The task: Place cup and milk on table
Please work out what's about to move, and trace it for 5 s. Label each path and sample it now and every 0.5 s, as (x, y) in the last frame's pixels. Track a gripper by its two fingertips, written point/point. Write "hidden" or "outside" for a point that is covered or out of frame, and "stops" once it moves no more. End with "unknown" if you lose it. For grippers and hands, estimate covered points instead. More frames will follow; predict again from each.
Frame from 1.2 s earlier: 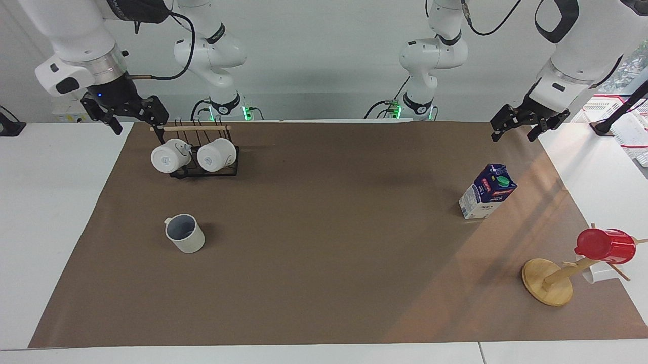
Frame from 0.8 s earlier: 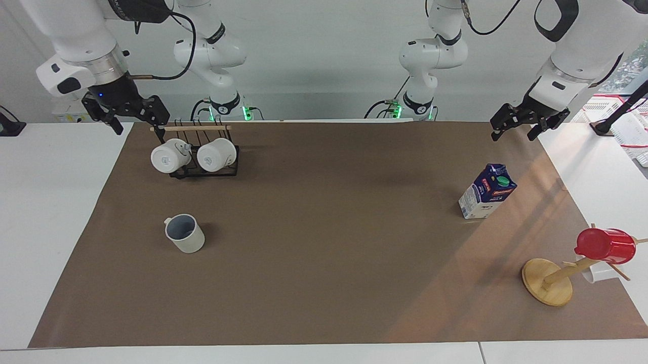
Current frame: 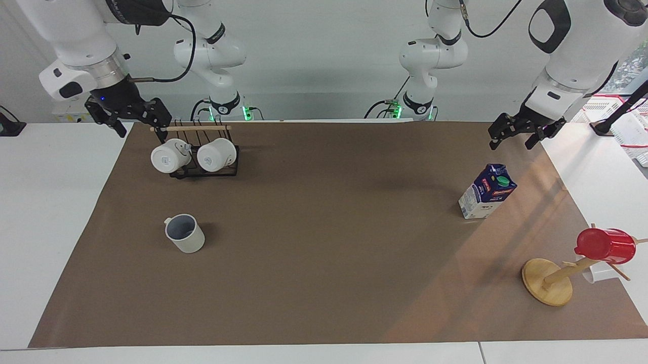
white mug with dark interior: (184, 234) (184, 234) (184, 234) (184, 234) (186, 233) (198, 228) (247, 221) (286, 215) (309, 210) stops
blue and white milk carton: (487, 192) (487, 192) (487, 192) (487, 193) (490, 191) (495, 185) (496, 182) (496, 182) (495, 182) (449, 190) (392, 195)
robot's left gripper: (494, 147)/(528, 146) (491, 170)/(521, 168) (485, 181)/(514, 179) (487, 184)/(511, 182) (494, 185)/(505, 184) (503, 172)/(515, 171) (503, 171)/(516, 170) (503, 171)/(516, 170) (502, 171)/(514, 170) (459, 176)/(472, 175) (387, 182)/(400, 180)
robot's right gripper: (125, 135)/(163, 136) (149, 184)/(184, 182) (148, 229)/(181, 216) (156, 237)/(188, 226) (167, 240)/(182, 235) (174, 234)/(175, 234) (235, 222)/(236, 222) (289, 210)/(290, 210) (296, 209)/(297, 209) (290, 210)/(301, 212) (236, 186)/(267, 193)

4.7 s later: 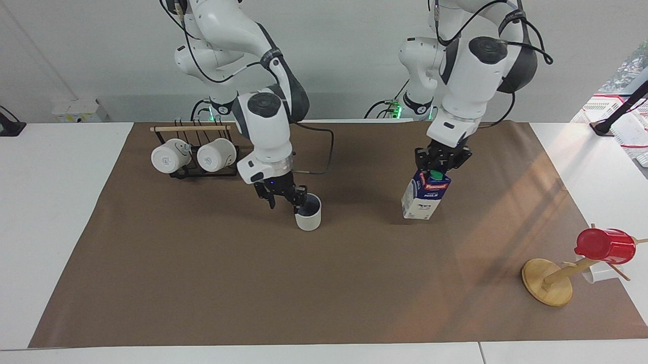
blue and white milk carton: (425, 193) (373, 196) (350, 199) (341, 200) stops
robot's left gripper: (429, 179)/(442, 178) (369, 182)/(382, 180) (341, 189)/(354, 187) (333, 190)/(346, 188) (333, 191)/(351, 188) (352, 179)/(383, 172) (431, 169)/(463, 163) (479, 162)/(511, 158) (500, 147)/(533, 143) stops
robot's right gripper: (276, 208)/(295, 212) (220, 177)/(252, 183) (161, 144)/(195, 149) (138, 131)/(172, 135) (129, 131)/(164, 135) (130, 134)/(166, 138) (125, 137)/(161, 142) (131, 132)/(168, 136) stops

